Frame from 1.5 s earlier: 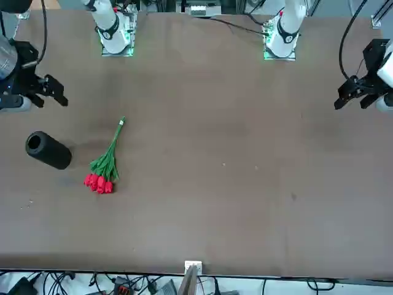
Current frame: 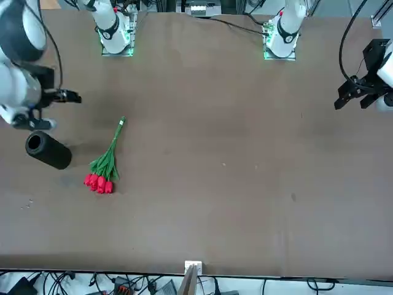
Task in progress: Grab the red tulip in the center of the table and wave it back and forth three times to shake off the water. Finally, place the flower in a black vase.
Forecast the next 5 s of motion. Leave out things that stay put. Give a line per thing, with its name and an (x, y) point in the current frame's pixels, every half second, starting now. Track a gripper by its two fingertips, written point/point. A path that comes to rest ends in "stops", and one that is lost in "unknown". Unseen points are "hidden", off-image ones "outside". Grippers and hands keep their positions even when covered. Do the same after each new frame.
red tulip bouquet: (106, 162) (106, 162) (106, 162) (105, 162) (105, 162) (105, 162) (80, 168) (55, 175) (37, 169) (22, 157) (6, 146)
left gripper: (81, 101)/(79, 96) (95, 121)/(94, 115) (109, 141)/(109, 133) (115, 151)/(116, 143) (115, 152)/(116, 145) (114, 152)/(115, 147) (96, 156)/(97, 151) (78, 161)/(79, 156) (58, 159)/(60, 154) (39, 155)/(40, 149) (20, 152)/(21, 145)

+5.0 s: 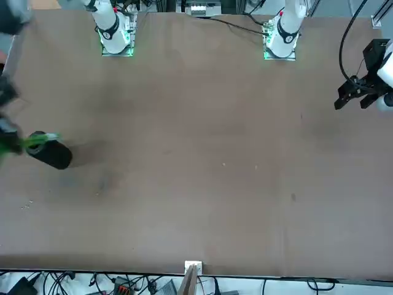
red tulip bouquet: (6, 146) (5, 139) (3, 132) (4, 127) (10, 127) (15, 126) (14, 121) (4, 112) (28, 111) (42, 106) (26, 102)
left gripper: (20, 152)/(21, 145) outside outside outside outside outside (49, 126)/(52, 119) outside (45, 113)/(48, 104) (87, 103)/(92, 93) outside

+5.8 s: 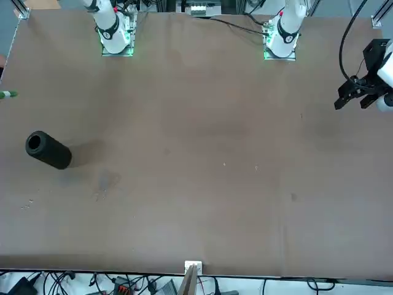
red tulip bouquet: (2, 95) (3, 126) (4, 142) (4, 142) (4, 141) (6, 142) (9, 144) (16, 141) (21, 138) stops
left gripper: outside outside outside outside outside (5, 152)/(7, 143) (7, 153)/(12, 142) (8, 146)/(21, 128) (29, 130)/(40, 113) (50, 121)/(58, 117) (50, 111)/(52, 106)

